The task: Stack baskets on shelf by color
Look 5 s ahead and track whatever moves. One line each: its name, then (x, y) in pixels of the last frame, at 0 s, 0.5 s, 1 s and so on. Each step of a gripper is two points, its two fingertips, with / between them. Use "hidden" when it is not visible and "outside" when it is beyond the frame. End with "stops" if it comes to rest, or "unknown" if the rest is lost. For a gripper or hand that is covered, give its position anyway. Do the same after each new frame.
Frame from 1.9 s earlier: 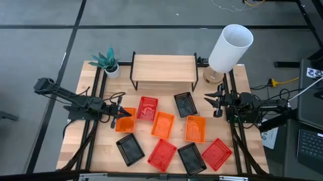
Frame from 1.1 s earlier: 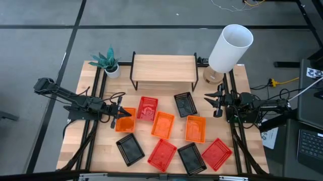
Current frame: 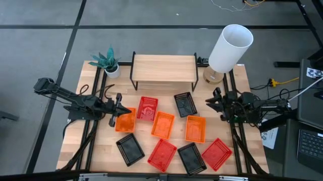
black plastic basket: (185, 105) (185, 105) (185, 105) (185, 105) (185, 105) (185, 104) (186, 104) (181, 106) (177, 93) (180, 70) (183, 66)
robot's right gripper: (208, 105)/(206, 102) (215, 111)/(213, 108) (192, 114)/(192, 111) (182, 121)/(182, 119) (182, 118)/(182, 115) (184, 118)/(184, 116) (184, 117)/(184, 115) (179, 119)/(179, 118) (174, 107)/(174, 107) (175, 82)/(175, 82) (180, 78)/(180, 78)

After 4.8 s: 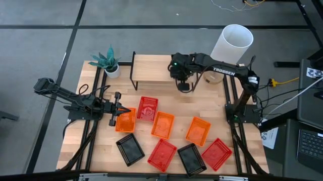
red plastic basket: (217, 154) (217, 154) (217, 154) (217, 154) (217, 154) (217, 154) (217, 154) (216, 151) (214, 144) (213, 140) (206, 134)
orange plastic basket: (198, 131) (198, 131) (198, 131) (198, 131) (198, 131) (198, 131) (198, 131) (198, 131) (197, 130) (195, 129) (189, 126)
robot's right gripper: (178, 78)/(178, 78) (181, 78)/(181, 78) (181, 79)/(181, 76) (183, 77)/(184, 74) (199, 111)/(198, 107) (208, 136)/(210, 133) (221, 144)/(224, 141) (218, 142)/(221, 140) (204, 121)/(207, 118) (207, 134)/(209, 131) (203, 133)/(204, 130)

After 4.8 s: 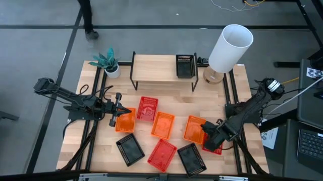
red plastic basket: (213, 140) (197, 125) (191, 119) (189, 118) (189, 119) (189, 119) (189, 119) (191, 120) (172, 96) (159, 58) (163, 63)
orange plastic basket: (126, 120) (122, 119) (119, 120) stops
red plastic basket: (147, 109) (143, 107) (139, 106) stops
orange plastic basket: (163, 125) (159, 124) (155, 124) stops
orange plastic basket: (195, 129) (180, 121) (173, 117) stops
robot's right gripper: (209, 139)/(211, 136) (190, 122)/(192, 119) (182, 114)/(183, 110) (190, 128)/(190, 125) (191, 129)/(191, 125) (192, 134)/(192, 130) (192, 132)/(192, 129) (195, 132)/(195, 132) (176, 108)/(176, 108) (161, 73)/(161, 73) (164, 73)/(164, 73)

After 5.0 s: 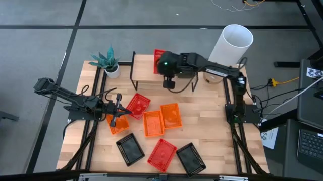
orange plastic basket: (117, 120) (117, 120) (117, 120) (117, 120) (117, 120) (117, 120) (117, 120) (117, 120) (117, 120) (118, 117) (129, 101)
robot's left gripper: (132, 113)/(132, 113) (132, 113)/(132, 113) (132, 113)/(132, 113) (132, 113)/(132, 113) (132, 113)/(132, 113) (133, 110)/(133, 110) (127, 127)/(127, 127) (124, 130)/(124, 130) (124, 128)/(125, 131) (122, 131)/(123, 133) (124, 132)/(124, 132)
robot's right gripper: (164, 73)/(164, 73) (166, 75)/(166, 75) (165, 78)/(165, 75) (165, 77)/(166, 74) (179, 104)/(179, 101) (197, 124)/(197, 121) (195, 120)/(196, 118) (192, 122)/(192, 119) stops

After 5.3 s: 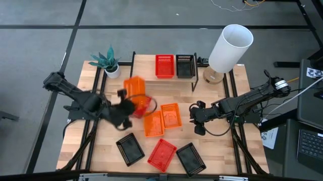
orange plastic basket: (135, 91) (139, 76) (143, 65) stops
red plastic basket: (138, 105) (138, 105) (138, 105) (138, 105) (138, 105) (138, 105) (138, 105) (138, 105) (137, 105) (144, 100) (155, 86)
robot's left gripper: (140, 104)/(140, 104) (143, 76)/(143, 76) (146, 77)/(146, 77) (145, 74)/(146, 76) (151, 68)/(151, 72) (134, 93)/(134, 97) (135, 112)/(134, 115) (134, 113)/(133, 116) (137, 114)/(136, 118) (135, 118)/(135, 118) (163, 74)/(163, 74)

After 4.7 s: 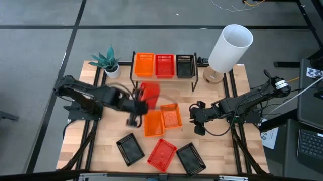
red plastic basket: (149, 96) (159, 80) (168, 64) (173, 54) (172, 55) (168, 57) (164, 59) (163, 60) (163, 61) (162, 63) (162, 64)
robot's left gripper: (146, 106)/(146, 106) (166, 62)/(166, 62) (175, 64)/(175, 64) (171, 67)/(171, 67) (171, 67)/(171, 67) (165, 71)/(165, 71) (165, 70)/(165, 70) (163, 71)/(163, 71) (162, 70)/(163, 73) (167, 67)/(167, 70) (170, 65)/(171, 69)

